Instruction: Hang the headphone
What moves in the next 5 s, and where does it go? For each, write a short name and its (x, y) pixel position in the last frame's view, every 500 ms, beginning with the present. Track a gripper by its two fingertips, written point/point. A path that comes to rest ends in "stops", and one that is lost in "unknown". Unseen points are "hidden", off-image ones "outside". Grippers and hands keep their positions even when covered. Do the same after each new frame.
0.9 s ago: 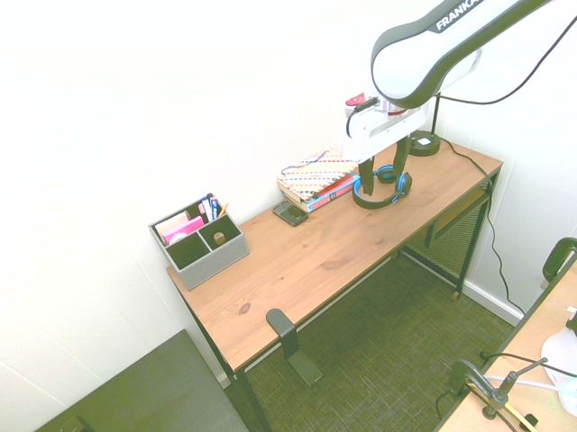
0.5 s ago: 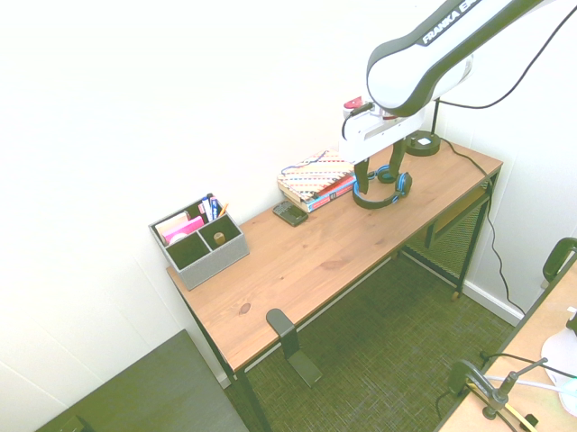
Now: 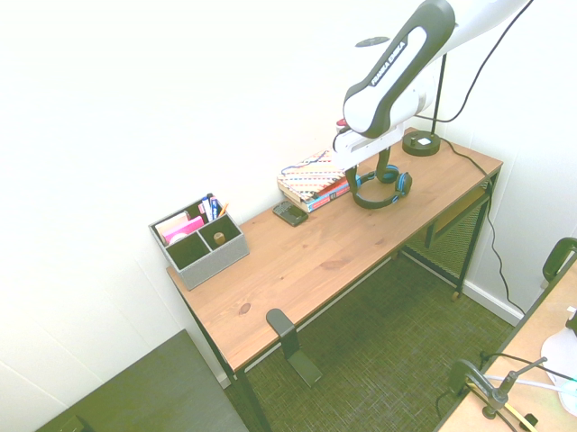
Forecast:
black and blue headphones: (382, 187) (382, 187) (382, 187) (382, 187) (381, 185) (384, 172) (373, 202) (378, 308) (349, 368) (332, 366) (324, 360)
robot gripper: (354, 192)/(380, 176) (353, 204)/(377, 191) (352, 204)/(371, 195) (355, 203)/(365, 198) (359, 202)/(364, 199) (362, 187)/(367, 186) (351, 223)/(358, 219) (352, 334)/(358, 329) (321, 388)/(326, 383) (300, 385)/(306, 380) (292, 378)/(298, 374)

